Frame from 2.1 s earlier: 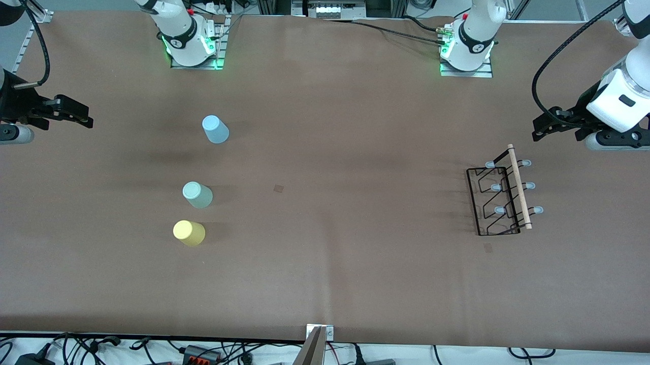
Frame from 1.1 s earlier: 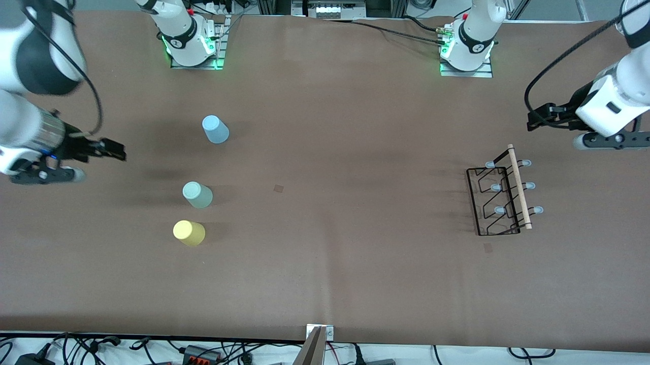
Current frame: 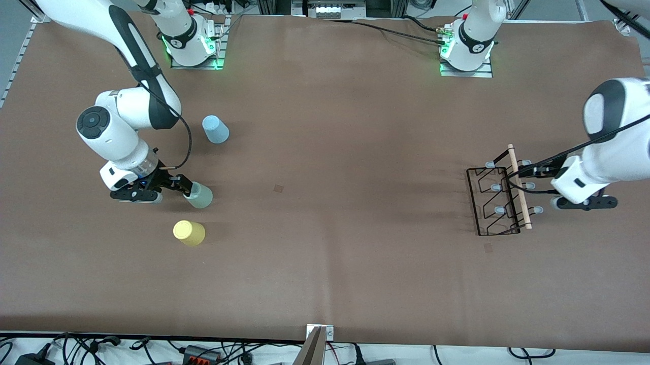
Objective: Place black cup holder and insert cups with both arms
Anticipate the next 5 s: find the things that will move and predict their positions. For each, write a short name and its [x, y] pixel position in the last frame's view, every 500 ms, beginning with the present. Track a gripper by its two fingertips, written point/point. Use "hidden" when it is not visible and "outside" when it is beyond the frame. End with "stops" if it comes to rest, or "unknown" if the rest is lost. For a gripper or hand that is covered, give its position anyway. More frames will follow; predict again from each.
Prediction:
black wire cup holder with wooden handle: [503, 194] [503, 194] [503, 194] [501, 194] [499, 191] [448, 178] [376, 160] [346, 154] [343, 151] [340, 150] [337, 149]
pale green cup: [197, 195] [197, 195] [197, 195] [194, 195] [181, 183] [166, 164] [152, 145] [150, 141] [159, 142] [166, 142] [173, 142]
robot's left gripper: [520, 175]/[554, 174] [510, 191]/[538, 192] [507, 193]/[524, 194] [513, 193]/[518, 194] [516, 192]/[521, 193] [437, 170]/[442, 171] [377, 151]/[383, 151] [347, 145]/[352, 145] [338, 145]/[343, 145] [335, 146]/[340, 146] [331, 143]/[337, 143]
robot's right gripper: [160, 193]/[187, 195] [172, 193]/[198, 195] [177, 193]/[203, 195] [182, 194]/[200, 196] [168, 181]/[187, 182] [151, 160]/[171, 161] [136, 142]/[158, 143] [134, 140]/[158, 140] [144, 142]/[168, 141] [151, 141]/[174, 140] [163, 140]/[186, 140]

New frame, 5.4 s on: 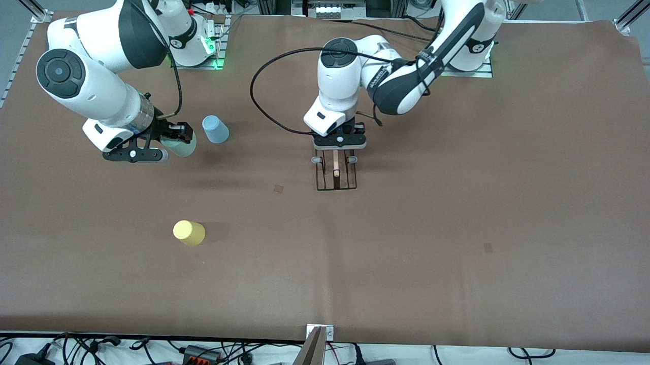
pale green cup: [179, 142] [192, 141] [223, 141] [268, 137] [292, 124] [309, 117] [316, 117] [317, 122] stops
robot's left gripper: [329, 147]/[346, 147] [368, 148]/[402, 143] [424, 170]/[461, 173] [452, 174]/[487, 180] [468, 171]/[503, 179] [468, 168]/[503, 175] [461, 179]/[494, 187] [450, 202]/[482, 210] [438, 203]/[470, 212] stops
robot's right gripper: [164, 140]/[187, 140] [175, 138]/[198, 140] [207, 137]/[229, 142] [260, 132]/[278, 141] [286, 117]/[304, 127] [300, 104]/[318, 113] [302, 108]/[320, 117] [299, 113]/[323, 125] [276, 129]/[303, 139] [222, 151]/[252, 159] [184, 168]/[215, 170]

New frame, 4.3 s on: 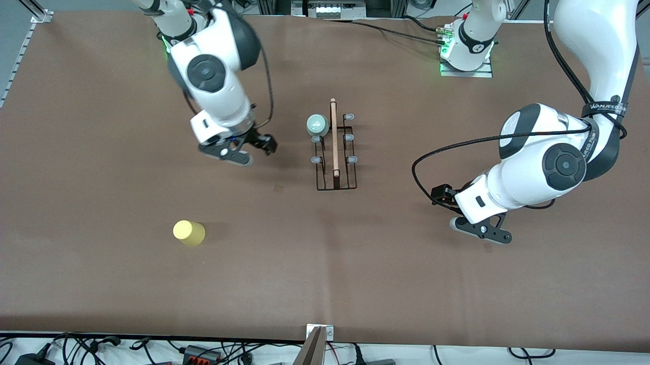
yellow cup: [189, 232] [189, 232] [189, 232] [189, 232] [189, 232] [189, 232] [203, 221] [231, 200] [259, 179] [288, 166] [313, 161]
robot's left gripper: [434, 202]/[465, 212] [434, 202]/[466, 212] [435, 203]/[466, 213] [455, 193]/[490, 204] [483, 159]/[523, 169] [528, 148]/[567, 152] [534, 137]/[577, 141] [529, 132]/[570, 136] stops
robot's right gripper: [240, 144]/[269, 152] [204, 160]/[234, 165] [159, 180]/[190, 178] [137, 204]/[167, 200] [154, 224]/[183, 219] [168, 235]/[195, 229] [173, 237]/[200, 232] [176, 235]/[196, 230] [210, 191]/[234, 190] [292, 151]/[314, 155] [302, 160]/[323, 164]

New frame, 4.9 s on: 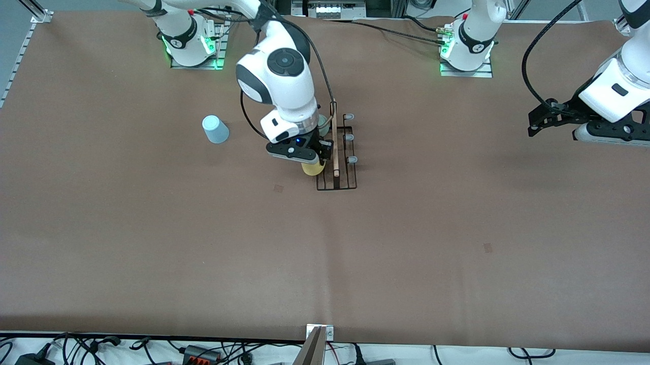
robot's right gripper: [301, 159]/[322, 163] [302, 162]/[328, 167] [253, 174]/[283, 182] [138, 168]/[175, 174] [29, 130]/[74, 135] [53, 133]/[93, 135] [50, 141]/[88, 144] stops

